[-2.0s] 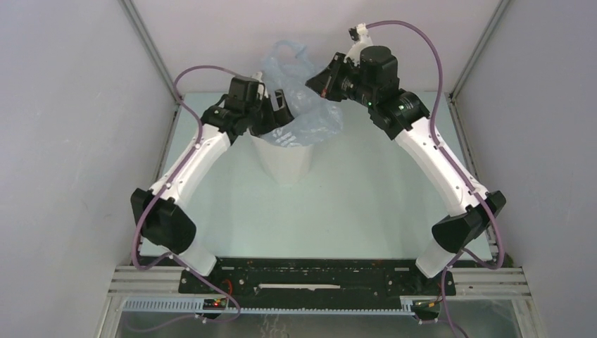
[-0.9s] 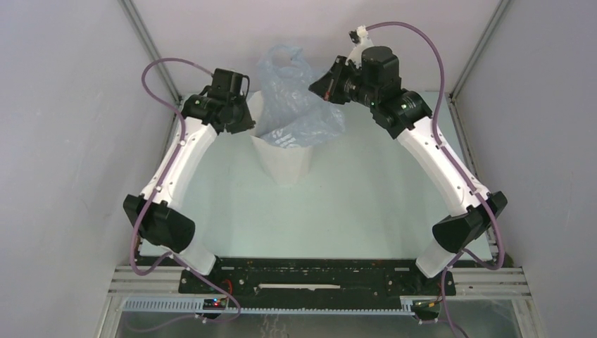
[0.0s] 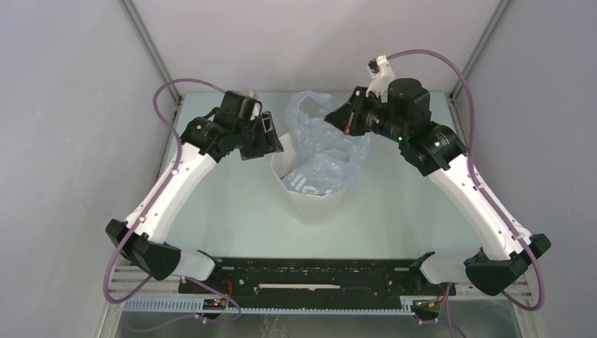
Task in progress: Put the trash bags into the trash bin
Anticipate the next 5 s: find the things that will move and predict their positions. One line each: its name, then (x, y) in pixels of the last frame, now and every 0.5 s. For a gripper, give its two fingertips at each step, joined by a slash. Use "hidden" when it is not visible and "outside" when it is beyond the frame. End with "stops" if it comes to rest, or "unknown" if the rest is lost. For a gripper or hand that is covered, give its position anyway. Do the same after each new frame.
robot's left gripper: (263, 153)/(281, 148) (255, 113)/(279, 108) (293, 104)/(312, 104) (275, 99)/(275, 99) (254, 118)/(264, 111) (269, 113)/(285, 103) (311, 118)/(335, 107) (304, 95)/(304, 95) (260, 129)/(260, 129) (269, 129)/(269, 129) (263, 130)/(263, 130)
robot's right gripper: (326, 117)/(326, 117) (328, 118)/(328, 118) (328, 120)/(328, 120) (347, 116)/(347, 116) (332, 121)/(332, 121) (318, 132)/(318, 132) (327, 130)/(327, 130) (331, 129)/(331, 129) (361, 128)/(365, 129) (404, 157)/(430, 156) (338, 141)/(360, 132)

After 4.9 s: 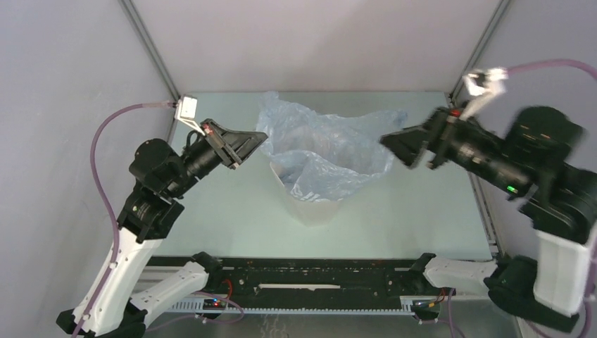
blue plastic trash bag: (327, 148) (322, 140) (319, 135) (314, 134) (309, 137) (307, 148) (306, 154) (304, 160) (310, 159) stops
robot's left gripper: (266, 133)/(266, 133) (263, 102)/(263, 102) (269, 91)/(269, 91) (270, 90)/(270, 90) (263, 110)/(263, 110) (257, 138)/(257, 138) (250, 145)/(250, 145) (246, 148)/(246, 148) (257, 148)/(257, 148) (255, 152)/(255, 152) (250, 148)/(250, 148)
robot's right gripper: (379, 136)/(400, 129) (309, 160)/(335, 150) (330, 158)/(348, 135) (297, 180)/(310, 157) (308, 154)/(312, 150) (296, 170)/(317, 151) (304, 143)/(322, 133) (307, 170)/(319, 162) (298, 172)/(317, 161) (305, 157)/(331, 146) (322, 184)/(335, 176)

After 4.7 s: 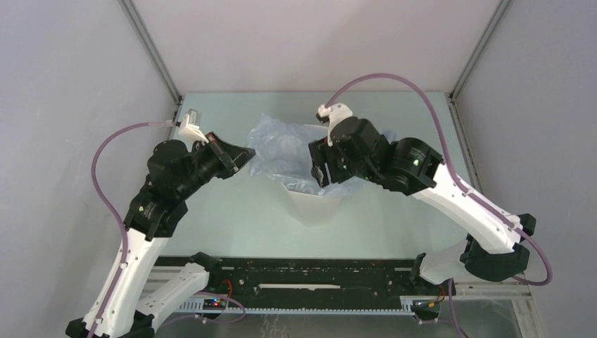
blue plastic trash bag: (312, 156) (309, 156) (305, 156) (303, 155) (304, 154) (301, 155) (307, 154) (315, 160) (317, 171) stops
robot's left gripper: (254, 150)/(254, 150) (251, 148)/(251, 148) (257, 148)/(257, 148) (261, 146)/(261, 146) (239, 136)/(258, 131) (237, 151)/(261, 145) (249, 144)/(249, 144) (245, 161)/(245, 161) (248, 186)/(248, 186) (254, 185)/(258, 184) (219, 176)/(243, 175)
robot's right gripper: (314, 171)/(334, 161) (316, 184)/(325, 178) (300, 181)/(315, 169) (310, 149)/(338, 138) (348, 166)/(376, 165) (326, 161)/(349, 162) (349, 149)/(349, 149) (373, 186)/(373, 186) (373, 199)/(373, 199) (366, 188)/(371, 189) (380, 180)/(402, 177)

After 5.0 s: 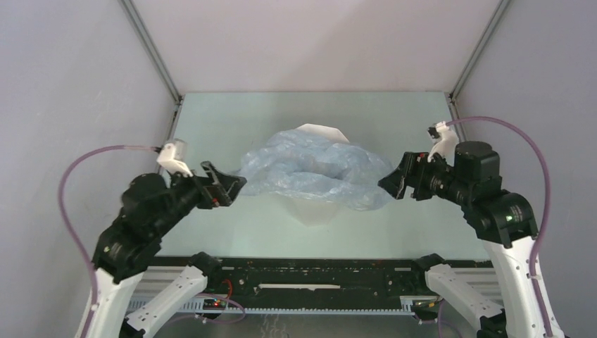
blue plastic trash bag: (315, 171) (314, 171) (313, 170) (312, 164) (310, 157) (313, 161) (314, 161) (315, 161) (315, 160) (315, 163) (313, 171)
robot's left gripper: (221, 178)/(245, 177) (244, 141)/(272, 151) (263, 153)/(285, 165) (257, 138)/(257, 138) (267, 130)/(267, 130) (270, 156)/(271, 156) (235, 154)/(261, 145) (240, 192)/(253, 171) (256, 195)/(262, 174) (260, 178)/(260, 178) (253, 201)/(253, 201)
robot's right gripper: (379, 181)/(401, 179) (367, 160)/(390, 152) (359, 153)/(366, 150) (358, 140)/(358, 140) (354, 136)/(354, 136) (353, 152)/(353, 152) (363, 152)/(377, 159) (368, 172)/(384, 184) (354, 179)/(363, 191) (360, 178)/(362, 180) (366, 203)/(366, 203)

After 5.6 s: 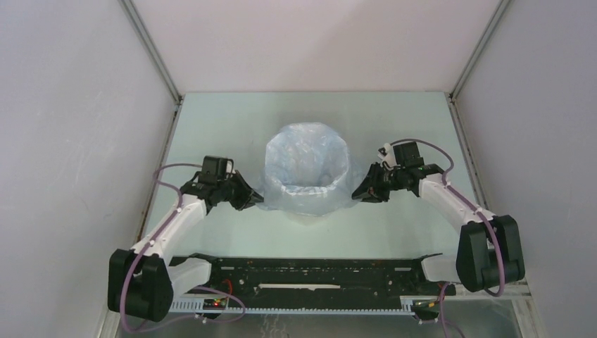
robot's left gripper: (263, 199)/(263, 199) (244, 202)/(257, 187) (264, 186)/(266, 184) (268, 197)/(268, 197) (271, 201)/(271, 201) (272, 204)/(272, 204) (273, 205)/(273, 205) (273, 210)/(273, 210) stops
robot's right gripper: (352, 196)/(354, 198) (369, 163)/(382, 173) (350, 172)/(352, 173) (365, 154)/(380, 162) (325, 134)/(343, 130) (309, 168)/(324, 163) (291, 154)/(309, 150) (300, 150)/(319, 145) (286, 145)/(302, 141) (293, 165)/(313, 157) (287, 168)/(307, 160)

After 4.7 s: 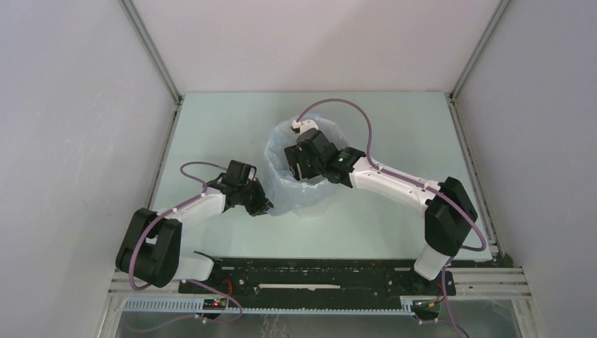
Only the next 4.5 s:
blue plastic trash bag: (303, 165) (300, 164) (299, 163) (298, 163) (295, 159) (296, 161) (294, 160) (289, 154) (273, 130) (265, 112)
white trash bin: (306, 164) (303, 163) (301, 162) (301, 161) (298, 158) (297, 159) (296, 158) (292, 153) (276, 132) (268, 117)
robot's left gripper: (276, 210)/(276, 210) (275, 210)/(275, 210) (267, 205)/(274, 201) (271, 204)/(272, 203) (264, 206)/(270, 203) (237, 210)/(257, 199) (226, 185)/(248, 173) (223, 178)/(245, 166) (219, 177)/(242, 165) (208, 169)/(232, 160)
robot's right gripper: (292, 172)/(311, 165) (288, 167)/(311, 158) (295, 158)/(315, 149) (286, 172)/(301, 165) (278, 161)/(299, 153) (290, 140)/(315, 130) (333, 206)/(356, 194) (301, 194)/(321, 187) (284, 168)/(303, 166) (283, 156)/(303, 156)

